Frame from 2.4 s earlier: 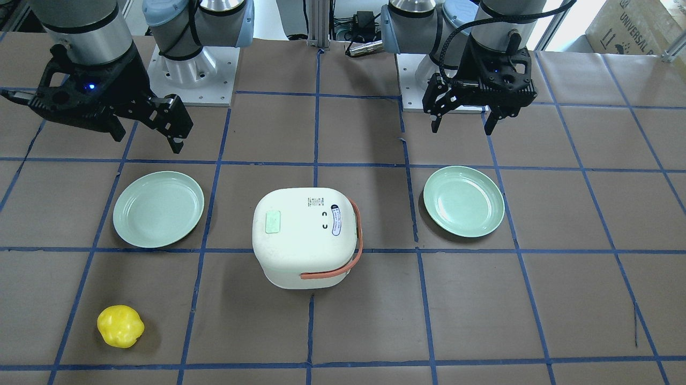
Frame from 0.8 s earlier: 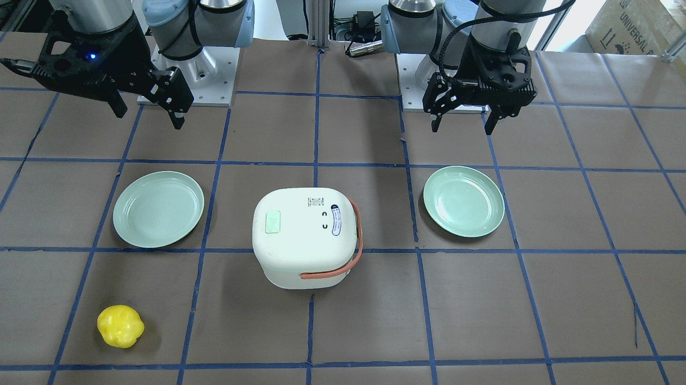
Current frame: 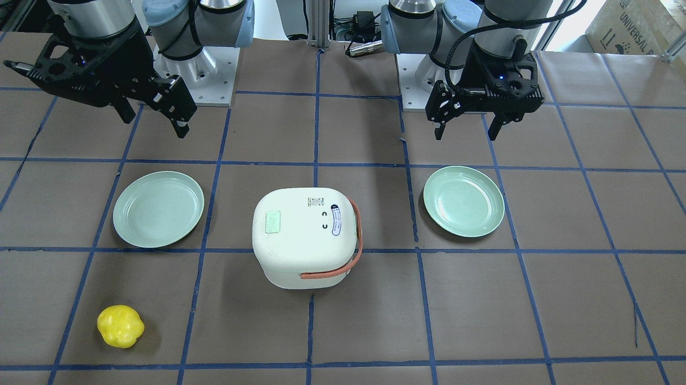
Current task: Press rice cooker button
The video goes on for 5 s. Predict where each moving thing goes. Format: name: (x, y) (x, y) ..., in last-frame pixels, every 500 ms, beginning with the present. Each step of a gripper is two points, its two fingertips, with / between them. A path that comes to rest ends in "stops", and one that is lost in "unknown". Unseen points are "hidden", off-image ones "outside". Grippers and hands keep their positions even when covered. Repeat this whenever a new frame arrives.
robot's left gripper: (489, 138)/(440, 138) (500, 152)/(449, 155) (501, 143)/(450, 145) (504, 135)/(453, 138) (502, 135)/(451, 138) (497, 131)/(445, 134) (486, 126)/(436, 128) stops
robot's right gripper: (183, 134)/(133, 121) (170, 145)/(143, 139) (159, 147)/(158, 147) (170, 157)/(170, 157) (193, 168)/(193, 168) (196, 169)/(196, 169) (211, 174)/(211, 174) (242, 191)/(242, 191) (260, 207)/(260, 207) (267, 216)/(266, 216) (271, 219)/(271, 219)

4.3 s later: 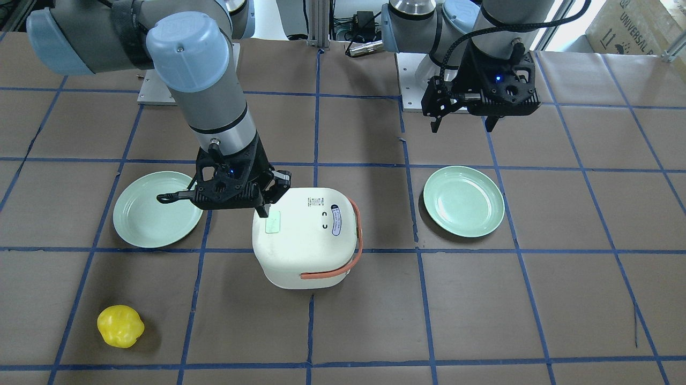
robot's right gripper: (265, 214)/(264, 214) (271, 218)/(271, 218) (272, 219)/(272, 219) (273, 221)/(273, 221) (273, 222)/(273, 222) (274, 223)/(274, 223) (272, 216)/(270, 216) (256, 199)/(221, 201) (195, 206)/(138, 205) (176, 173)/(121, 170) (179, 144)/(125, 141)

